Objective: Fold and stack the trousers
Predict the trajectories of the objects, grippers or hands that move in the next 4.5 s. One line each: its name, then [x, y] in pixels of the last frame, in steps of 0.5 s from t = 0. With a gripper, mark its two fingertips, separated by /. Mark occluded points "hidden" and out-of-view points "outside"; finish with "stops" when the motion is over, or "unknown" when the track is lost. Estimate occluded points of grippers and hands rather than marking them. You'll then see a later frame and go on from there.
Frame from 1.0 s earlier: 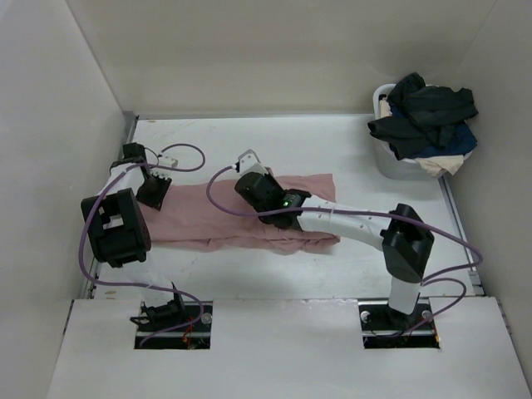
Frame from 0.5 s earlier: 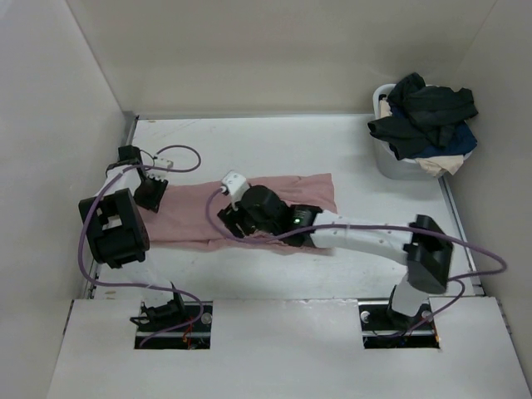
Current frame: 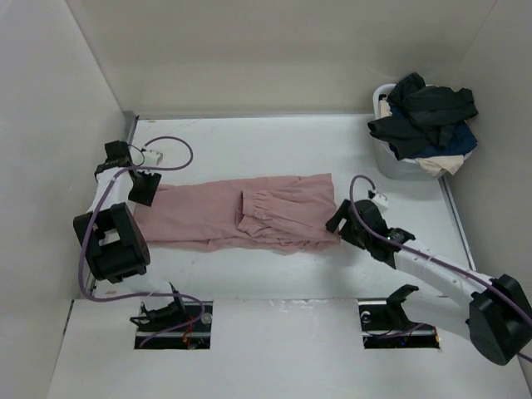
pink trousers: [241, 213] [241, 213] [272, 205] [309, 194] [286, 197] [277, 199] [278, 199] [276, 199] stops
robot's left gripper: [137, 199]/[151, 204] [131, 202]/[145, 206] [140, 196]/[154, 200] [203, 193]/[214, 198] [225, 195]/[232, 198] [209, 188]/[219, 190] [246, 183]/[256, 193] [233, 225]/[242, 234] [225, 208]/[236, 221] [154, 155]/[177, 156]
robot's right gripper: [327, 222]/[347, 233] [319, 231]/[326, 237] [357, 196]/[358, 196] [328, 173]/[328, 173] [260, 199]/[262, 196] [240, 200]/[246, 195] [318, 205]/[318, 205] [317, 226]/[317, 226] [321, 222]/[332, 226] [375, 173]/[405, 182]

